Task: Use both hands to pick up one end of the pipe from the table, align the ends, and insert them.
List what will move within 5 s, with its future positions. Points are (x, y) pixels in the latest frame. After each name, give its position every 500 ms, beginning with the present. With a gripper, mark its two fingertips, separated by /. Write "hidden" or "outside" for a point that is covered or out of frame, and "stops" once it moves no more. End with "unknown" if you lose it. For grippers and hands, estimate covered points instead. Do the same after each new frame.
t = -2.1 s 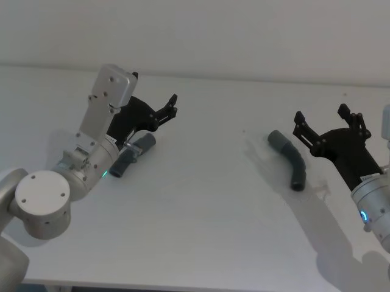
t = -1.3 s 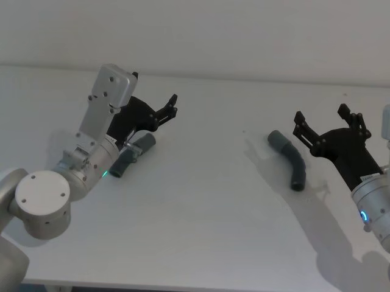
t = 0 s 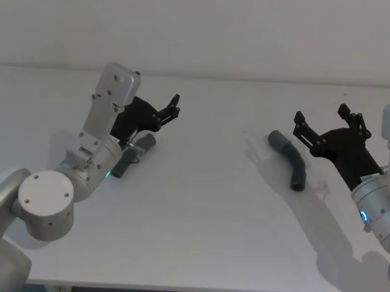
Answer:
robot's left gripper: (139, 75)/(177, 98) (141, 92)/(179, 117) (129, 101)/(167, 124) (125, 107)/(163, 126) (120, 120)/(155, 142) (116, 134)/(148, 157) (111, 140)/(144, 162) (103, 136)/(135, 156) (103, 134)/(135, 154) (106, 134)/(136, 156) (109, 134)/(138, 157)

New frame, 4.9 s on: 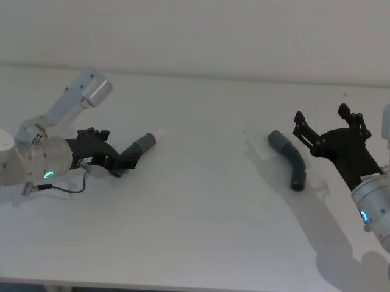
robot's left gripper: (108, 134)/(138, 156) (114, 135)/(142, 158) (121, 133)/(148, 156) (125, 135)/(152, 157) (126, 136)/(153, 157) (130, 139)/(151, 157) (131, 141)/(150, 156) (132, 143)/(148, 156) (133, 144)/(146, 155) stops
robot's right gripper: (298, 113)/(340, 105) (298, 113)/(340, 105) (298, 113)/(340, 105) (298, 113)/(340, 105) (298, 113)/(340, 105) (298, 113)/(340, 105) (298, 113)/(340, 105) (298, 113)/(340, 105) (291, 113)/(334, 102) (281, 122)/(324, 110) (275, 135)/(317, 124)

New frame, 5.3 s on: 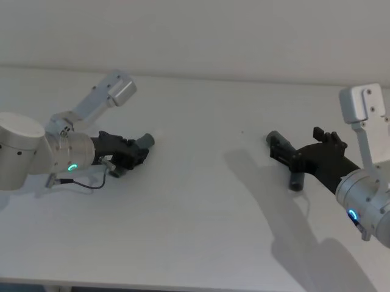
gray hose with white connector: (136, 153) (136, 153) (136, 153) (136, 153) (136, 153) (136, 153) (136, 153) (136, 153) (136, 153) (136, 153) (138, 141)
curved gray hose with socket: (289, 159) (289, 159) (289, 159) (289, 159) (289, 159) (289, 159) (289, 159) (289, 159) (284, 160) (283, 161) (280, 150)
robot's left gripper: (134, 145)/(144, 153) (135, 145)/(144, 153) (135, 145)/(144, 153) (135, 145)/(144, 153) (135, 145)/(144, 153) (135, 145)/(144, 153) (135, 145)/(144, 153) (135, 145)/(144, 153) (135, 145)/(144, 153) (135, 145)/(144, 153) (137, 136)/(146, 144)
robot's right gripper: (272, 140)/(314, 129) (271, 147)/(310, 135) (269, 153)/(306, 139) (268, 156)/(305, 144) (268, 158)/(303, 147) (266, 159)/(302, 149) (266, 158)/(301, 149) (269, 156)/(297, 149) (279, 154)/(289, 152) (281, 154)/(287, 152) (278, 146)/(285, 144)

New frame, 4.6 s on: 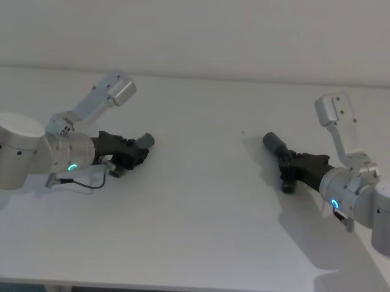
gray hose with white connector: (136, 153) (139, 137) (147, 102) (152, 72) (155, 71) (165, 73) (176, 84) (178, 108) (179, 125) (181, 131) (187, 133)
curved gray hose with socket: (283, 161) (280, 148) (283, 119) (287, 94) (288, 92) (282, 110) (277, 133) (276, 143) stops
robot's left gripper: (135, 145)/(144, 153) (139, 128)/(149, 137) (149, 90)/(159, 99) (154, 64)/(164, 75) (157, 63)/(165, 76) (167, 65)/(172, 80) (180, 77)/(182, 94) (180, 104)/(179, 121) (183, 120)/(180, 137) (185, 125)/(181, 143) (190, 127)/(187, 145)
robot's right gripper: (281, 154)/(287, 152) (278, 141)/(284, 139) (280, 111)/(287, 108) (284, 88)/(290, 84) (286, 86)/(292, 80) (280, 108)/(284, 100) (272, 134)/(274, 125) (271, 143)/(273, 134) (271, 146)/(273, 137) (270, 147)/(272, 138) (271, 144)/(273, 135)

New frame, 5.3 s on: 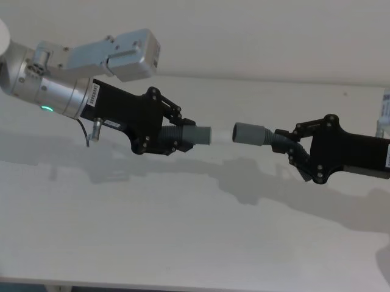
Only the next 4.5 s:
gray hose with white connector: (190, 134) (191, 136) (193, 138) (193, 141) (194, 142) (195, 141) (196, 139) (198, 140) (200, 144) (202, 143)
curved gray hose with socket: (277, 144) (280, 147) (283, 149) (283, 155) (283, 156) (280, 157) (278, 161) (278, 165) (279, 163) (281, 162)
robot's left gripper: (193, 129)/(191, 146) (195, 130)/(192, 147) (195, 133)/(192, 150) (196, 135)/(193, 153) (197, 137)/(194, 154) (198, 135)/(195, 152) (200, 132)/(196, 149) (202, 134)/(198, 152) (205, 139)/(200, 157) (207, 138)/(203, 155)
robot's right gripper: (272, 144)/(275, 135) (277, 147)/(279, 138) (278, 149)/(280, 140) (278, 155)/(280, 146) (277, 156)/(279, 147) (275, 156)/(276, 147) (272, 165)/(273, 156) (272, 167)/(273, 158) (273, 164)/(274, 155) (274, 162)/(276, 153)

